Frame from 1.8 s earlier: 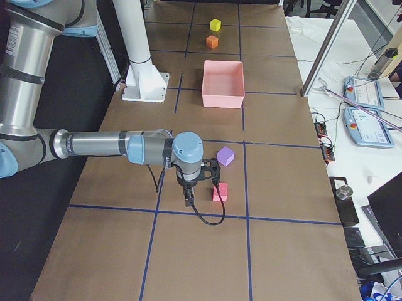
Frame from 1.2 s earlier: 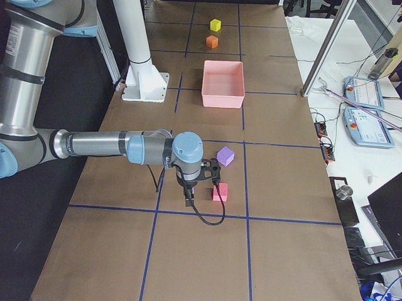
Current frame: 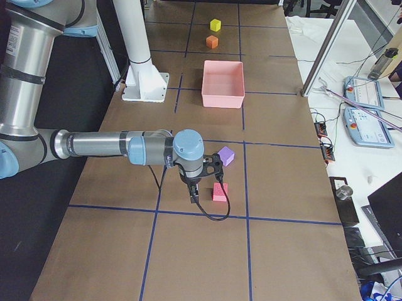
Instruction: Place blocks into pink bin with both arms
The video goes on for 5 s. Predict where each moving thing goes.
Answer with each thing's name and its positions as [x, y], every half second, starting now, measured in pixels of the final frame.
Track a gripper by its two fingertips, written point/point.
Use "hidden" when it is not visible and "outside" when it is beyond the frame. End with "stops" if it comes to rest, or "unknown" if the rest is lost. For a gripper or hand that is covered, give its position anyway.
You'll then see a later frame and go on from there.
pink block: [220, 192] [220, 192] [220, 192] [220, 192] [220, 192] [220, 192] [220, 192] [221, 184] [223, 175] [222, 159] [219, 127]
robot's right gripper: [191, 177]/[194, 198] [195, 171]/[201, 191] [211, 173]/[215, 192] [213, 174]/[215, 193] [214, 179]/[217, 197] [215, 181]/[217, 198] [218, 182]/[220, 199] [218, 185]/[221, 202] [221, 183]/[222, 195] [224, 153]/[225, 165] [221, 119]/[222, 130]

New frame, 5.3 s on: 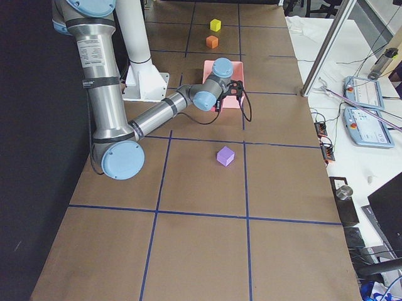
pink block: [217, 105] [219, 100] [221, 94] stops
robot's left gripper: outside/[214, 1] [218, 4]/[216, 8] [221, 15]/[217, 19] [221, 29]/[214, 34] [220, 34]/[213, 39] [217, 37]/[209, 43] [216, 38]/[208, 43] [214, 38]/[207, 44] [215, 40]/[208, 46] [210, 44]/[206, 47] [209, 45]/[206, 47]
robot's right gripper: [218, 99]/[218, 110] [219, 76]/[217, 84] [220, 73]/[217, 83] [218, 72]/[216, 84] [215, 73]/[212, 86] [213, 75]/[210, 88] [213, 76]/[210, 89] [213, 76]/[210, 89] [213, 78]/[210, 91] [214, 82]/[210, 95] [216, 99]/[212, 112]

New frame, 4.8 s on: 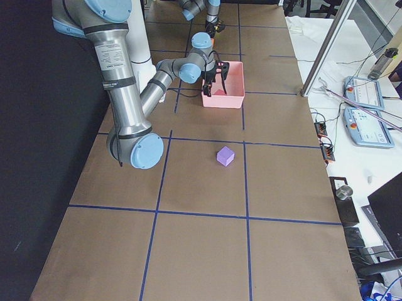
purple block: [225, 156] [225, 156] [225, 156] [225, 156] [225, 156] [225, 156] [225, 156] [225, 156] [225, 156] [226, 151] [227, 135]
orange block: [209, 42] [214, 48] [218, 55] [220, 64] [223, 73] [224, 79] [224, 79] [224, 79] [224, 79] [224, 79] hidden
robot's left gripper: [208, 44]/[205, 46] [213, 48]/[212, 49] [222, 64]/[221, 66] [224, 71]/[224, 75] [226, 69]/[225, 74] [225, 66]/[224, 71] [225, 65]/[224, 70] [224, 64]/[223, 69] [224, 62]/[222, 67] [222, 58]/[221, 62] [221, 41]/[220, 43]
robot's right gripper: [215, 92]/[211, 105] [218, 110]/[214, 124] [219, 130]/[217, 144] [223, 139]/[221, 154] [232, 139]/[226, 152] [229, 141]/[221, 153] [225, 144]/[217, 155] [228, 145]/[220, 156] [229, 150]/[221, 160] [229, 153]/[220, 162] [228, 151]/[221, 157]

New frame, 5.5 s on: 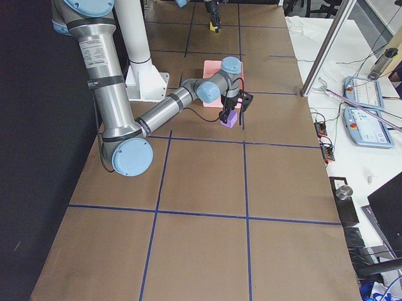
purple block: [229, 119] [215, 86] [209, 75] [208, 77] [209, 83] [210, 90] stops
yellow block: [215, 25] [215, 25] [215, 25] [215, 25] [215, 25] [215, 25] [215, 25] [215, 25] [215, 25] [218, 32] [221, 42]
robot's left gripper: [220, 29]/[218, 33] [222, 17]/[217, 23] [226, 10]/[221, 15] [226, 9]/[221, 14] [224, 9]/[220, 14] [221, 11]/[216, 16] [221, 14]/[214, 19] [218, 20]/[212, 24] [217, 24]/[211, 27] [223, 28]/[220, 31] [224, 40]/[222, 41]
robot's right gripper: [230, 114]/[225, 122] [215, 77]/[209, 84] [209, 70]/[203, 77] [209, 72]/[204, 78] [212, 74]/[206, 80] [217, 69]/[208, 78] [219, 66]/[210, 77] [220, 66]/[210, 77] [220, 66]/[210, 77] [222, 70]/[212, 81] [219, 78]/[209, 90]

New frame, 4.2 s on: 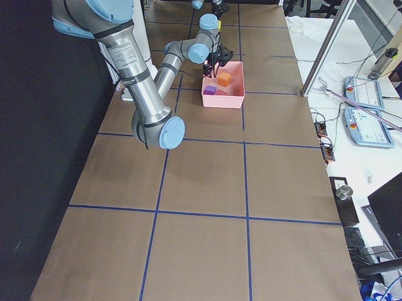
yellow block: [215, 25] [219, 35] [222, 46] hidden hidden hidden hidden hidden [215, 75] stops
robot's left gripper: [217, 25]/[213, 28] [226, 31]/[222, 33] [222, 47]/[220, 47] [215, 60]/[214, 61] [214, 61]/[212, 62] [213, 55]/[211, 56] [216, 37]/[214, 38] [224, 17]/[220, 20] outside outside outside
robot's right gripper: [222, 67]/[211, 78] [221, 73]/[210, 84] [219, 80]/[209, 92] [219, 84]/[209, 95] [219, 84]/[209, 95] [220, 86]/[210, 98] [221, 102]/[212, 115] [224, 122]/[218, 137] [224, 145]/[220, 163] [214, 167]/[212, 187] [203, 177]/[202, 199]

